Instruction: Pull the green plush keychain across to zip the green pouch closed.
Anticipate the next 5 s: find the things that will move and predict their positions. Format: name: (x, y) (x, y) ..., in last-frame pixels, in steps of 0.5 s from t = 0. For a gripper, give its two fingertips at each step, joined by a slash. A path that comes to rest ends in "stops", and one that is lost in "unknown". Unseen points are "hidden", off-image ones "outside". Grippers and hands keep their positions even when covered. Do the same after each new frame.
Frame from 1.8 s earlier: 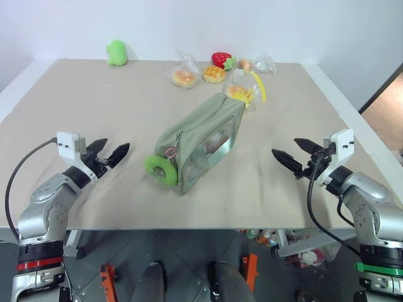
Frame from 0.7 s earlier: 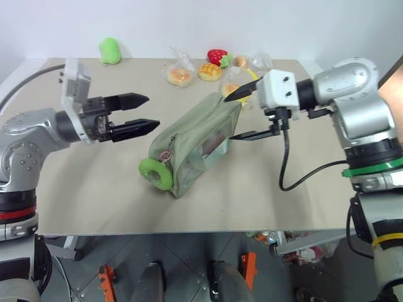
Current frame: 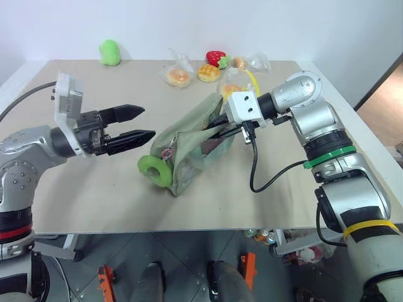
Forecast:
green zippered pouch: (191, 143) (202, 123) (210, 112) (207, 118) (199, 122) (194, 122) (190, 123) stops
green plush keychain: (155, 171) (161, 125) (163, 102) (154, 111) (145, 117) (141, 113) (137, 111) stops
left gripper: (145, 109)/(156, 132) (145, 114)/(158, 136) (146, 117)/(159, 138) (134, 115)/(149, 135) (127, 108)/(142, 129) (129, 101)/(143, 122) (132, 94)/(145, 115) (127, 91)/(140, 111) (119, 89)/(134, 105) (117, 111)/(135, 117) (107, 109)/(126, 111)
right gripper: (205, 129)/(208, 138) (219, 115)/(220, 121) (221, 105)/(220, 109) (210, 112)/(209, 116) (212, 109)/(210, 117) (225, 93)/(221, 108) (244, 91)/(239, 110) (239, 111)/(232, 126) (229, 116)/(226, 120) stops

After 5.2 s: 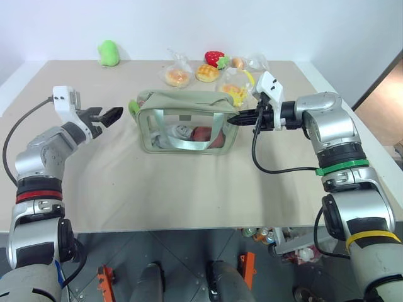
green plush keychain: (137, 110) (137, 109) (139, 110) (133, 107) (139, 81) (167, 61) (185, 71) (186, 85) (185, 91) (183, 96) (182, 98)
left gripper: (103, 108)/(123, 108) (117, 115)/(136, 117) (127, 115)/(142, 118) (127, 108)/(134, 110) (135, 76)/(137, 79) (164, 50)/(165, 56) (185, 54)/(186, 63) (164, 54)/(182, 79) (150, 75)/(167, 96) (137, 97)/(152, 113) (137, 106)/(149, 118)

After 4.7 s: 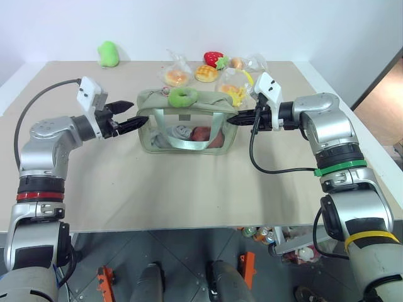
green plush keychain: (183, 98) (182, 98) (182, 98) (182, 98) (182, 99) (180, 99) (178, 98) (177, 99) (176, 99) (175, 101) (173, 92)
left gripper: (135, 104)/(149, 118) (139, 108)/(149, 117) (143, 112)/(148, 117) (145, 115)/(148, 117) (145, 115)/(148, 118) (143, 117)/(146, 119) stops
right gripper: (229, 117)/(226, 120) (231, 114)/(226, 124) (232, 112)/(225, 127) (230, 92)/(222, 114) (218, 60)/(212, 87) (196, 76)/(196, 104) (183, 83)/(185, 110) (172, 86)/(173, 113) (172, 89)/(173, 115) (178, 100)/(178, 112) (179, 92)/(179, 99)

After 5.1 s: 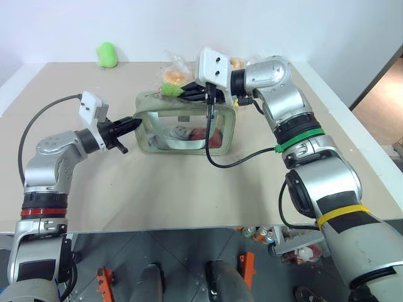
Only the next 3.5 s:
green plush keychain: (173, 90) (191, 78) (209, 66) (231, 94) (242, 127) (239, 141) (232, 141) (229, 141)
left gripper: (140, 118)/(143, 120) (142, 117)/(145, 120) (144, 117)/(146, 120) (143, 118)/(146, 120) (143, 119)/(146, 122) (140, 123)/(146, 127) (136, 132)/(149, 139) (127, 132)/(142, 140)
right gripper: (179, 89)/(179, 96) (197, 74)/(198, 81) (215, 59)/(217, 65) (235, 91)/(237, 96) (244, 129)/(246, 133) (248, 139)/(248, 145) (263, 125)/(256, 136) (273, 123)/(263, 137)

